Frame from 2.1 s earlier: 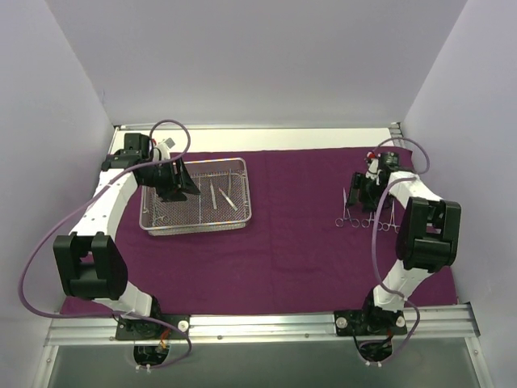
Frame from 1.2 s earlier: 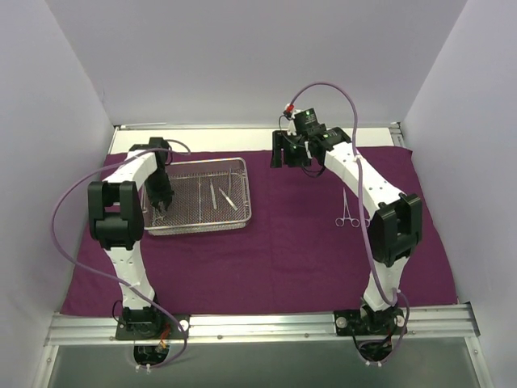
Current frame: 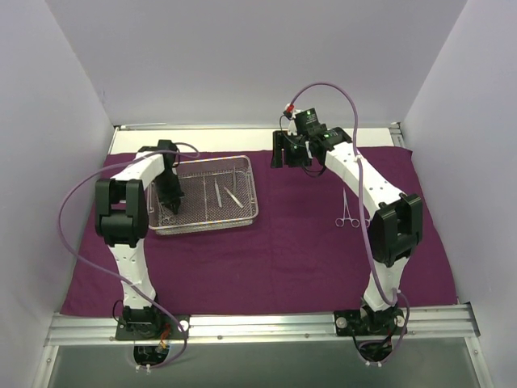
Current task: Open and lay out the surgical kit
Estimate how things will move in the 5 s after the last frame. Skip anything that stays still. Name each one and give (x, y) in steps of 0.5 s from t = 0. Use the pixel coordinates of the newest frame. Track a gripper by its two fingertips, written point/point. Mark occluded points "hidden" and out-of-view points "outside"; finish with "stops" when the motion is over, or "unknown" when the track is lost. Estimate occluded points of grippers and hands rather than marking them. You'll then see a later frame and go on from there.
ring-handled steel forceps: (164, 206) (166, 206) (162, 206) (160, 207) (167, 200) (195, 181) (227, 174) (232, 177) (233, 178) (252, 176) (298, 182)
left gripper: (177, 213)/(173, 213) (171, 205)/(162, 206) (169, 208)/(161, 210) (167, 211)/(164, 211) (171, 200)/(168, 200) (197, 176)/(195, 176) (228, 171)/(226, 171) (234, 175)/(232, 175) (236, 176)/(234, 176) (222, 174)/(215, 176) (198, 178)/(183, 183)
right gripper: (272, 167)/(289, 167) (271, 171)/(289, 170) (272, 171)/(289, 170) (273, 171)/(290, 170) (275, 168)/(291, 168) (275, 163)/(291, 165) (253, 170)/(265, 173) (241, 179)/(248, 181) (239, 186)/(244, 188) (256, 188)/(258, 190) (300, 194)/(302, 196)

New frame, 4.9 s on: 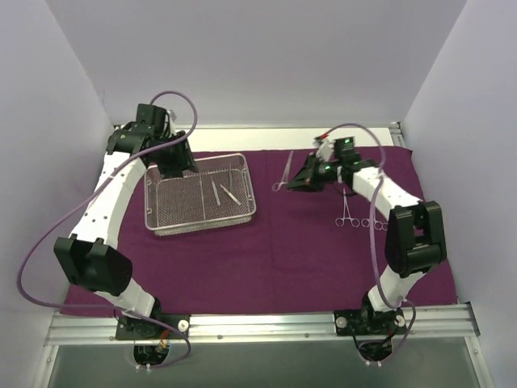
ring-handled steel forceps: (285, 174) (321, 199) (320, 210) (322, 213) (322, 213) (322, 213) hidden hidden hidden (322, 213) (322, 213)
long steel tweezers: (230, 178) (230, 178) (230, 178) (230, 178) (230, 178) (230, 178) (229, 178) (229, 179) (228, 179) (219, 173) (224, 185)
left gripper: (198, 171)/(182, 177) (199, 188)/(186, 192) (197, 183)/(184, 188) (199, 184)/(185, 190) (207, 187)/(193, 192) (184, 183)/(169, 190) (177, 192)/(162, 200) (179, 195)/(164, 202) (179, 196)/(165, 203) (195, 186)/(181, 193) (208, 179)/(198, 188)
right gripper: (287, 186)/(288, 188) (324, 210)/(326, 211) (323, 219)/(326, 221) (323, 217)/(334, 223) (318, 179)/(334, 180) (235, 171)/(247, 168) (226, 175)/(236, 173) (224, 185)/(232, 183) (225, 184)/(229, 183) (218, 178)/(221, 179) (224, 190)/(227, 191)

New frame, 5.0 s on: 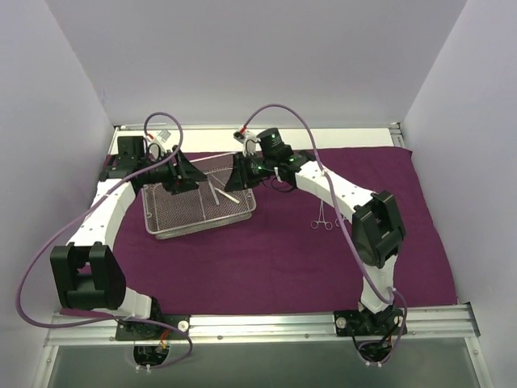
long steel tweezers: (224, 185) (217, 196) (218, 200) (215, 203) (215, 204) (220, 207) (273, 197) (292, 203) (298, 212) (301, 215) (301, 215)
left gripper: (208, 179)/(198, 188) (219, 186)/(209, 196) (216, 190)/(213, 192) (210, 193)/(207, 195) (209, 194)/(207, 196) (212, 190)/(203, 201) (199, 182)/(178, 198) (201, 183)/(178, 197) (208, 187)/(185, 199) (213, 188)/(190, 200) (214, 186)/(191, 197)
right gripper: (225, 190)/(227, 191) (216, 200)/(218, 200) (217, 201)/(220, 202) (211, 200)/(221, 201) (213, 210)/(220, 213) (219, 212)/(223, 212) (271, 204)/(274, 204) (290, 209)/(293, 209) (297, 219)/(300, 219) (300, 222)/(304, 222) (290, 211)/(304, 210)

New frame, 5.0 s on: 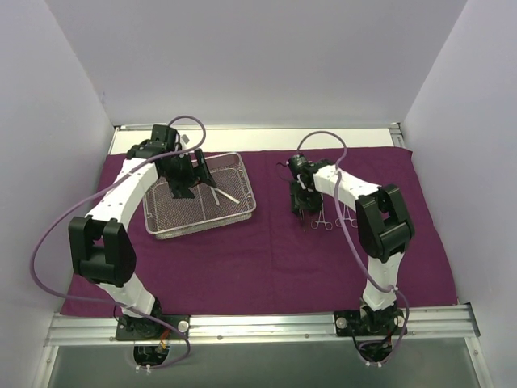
short steel tweezers: (227, 195) (227, 195) (227, 195) (227, 195) (227, 195) (227, 183) (235, 187) (227, 198) (227, 199) (224, 201) hidden
left gripper: (217, 187)/(194, 198) (184, 175)/(162, 190) (184, 188)/(163, 201) (185, 190)/(166, 202) (186, 192)/(169, 204) (191, 181)/(174, 193) (214, 176)/(198, 192) (225, 183)/(213, 196) (223, 183)/(216, 191) (219, 188)/(217, 191) (216, 192)/(213, 195)
right gripper: (295, 214)/(309, 214) (236, 171)/(251, 166) (221, 194)/(233, 191) (222, 196)/(231, 194) (226, 196)/(229, 195) (224, 182)/(227, 182) (233, 188)/(236, 190) (224, 198)/(226, 199) (223, 196)/(226, 197) (220, 199)/(229, 198) (214, 211)/(224, 212)

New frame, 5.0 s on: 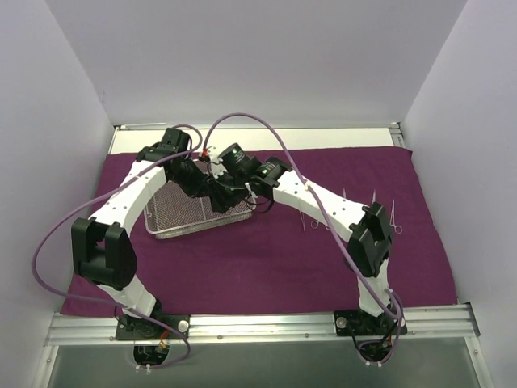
short steel tweezers: hidden hidden (230, 208) (254, 216) (285, 201) (286, 208) (288, 214) stops
left gripper: (216, 192)/(213, 195) (217, 193)/(212, 198) (214, 189)/(204, 202) (200, 188)/(187, 204) (203, 193)/(188, 205) (209, 190)/(192, 200) (214, 187)/(196, 195) (216, 186)/(198, 193) (216, 188)/(200, 192) (215, 188)/(207, 191) (215, 186)/(212, 187)
right gripper: (214, 211)/(224, 213) (217, 209)/(223, 210) (226, 211)/(229, 212) (250, 213)/(253, 213) (281, 198)/(285, 198) (282, 206)/(289, 206) (283, 214)/(293, 213) (286, 194)/(299, 193) (292, 188)/(308, 186) (296, 189)/(311, 188) (297, 188)/(312, 187)

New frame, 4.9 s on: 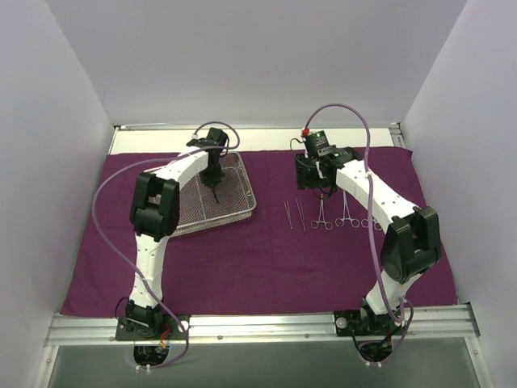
flat steel scalpel handle: (214, 191) (212, 186) (211, 182) (209, 201) (208, 206) (208, 207) (207, 207) (204, 206) (212, 201) (225, 198) (236, 210)
left gripper: (215, 188)/(212, 188) (213, 182)/(211, 183) (212, 177)/(209, 178) (212, 182)/(209, 183) (216, 194)/(202, 197) (217, 207)/(201, 209) (212, 212)/(205, 212) (207, 207)/(204, 207) (214, 201)/(212, 202) (225, 200)/(223, 201) (236, 211)/(234, 213)
right gripper: (299, 189)/(314, 188) (290, 186)/(305, 185) (281, 182)/(296, 182) (243, 164)/(254, 169) (256, 166)/(268, 170) (271, 170)/(284, 174) (273, 171)/(286, 175) (272, 171)/(285, 175) (261, 171)/(273, 174) (246, 174)/(256, 176) (233, 187)/(243, 191)

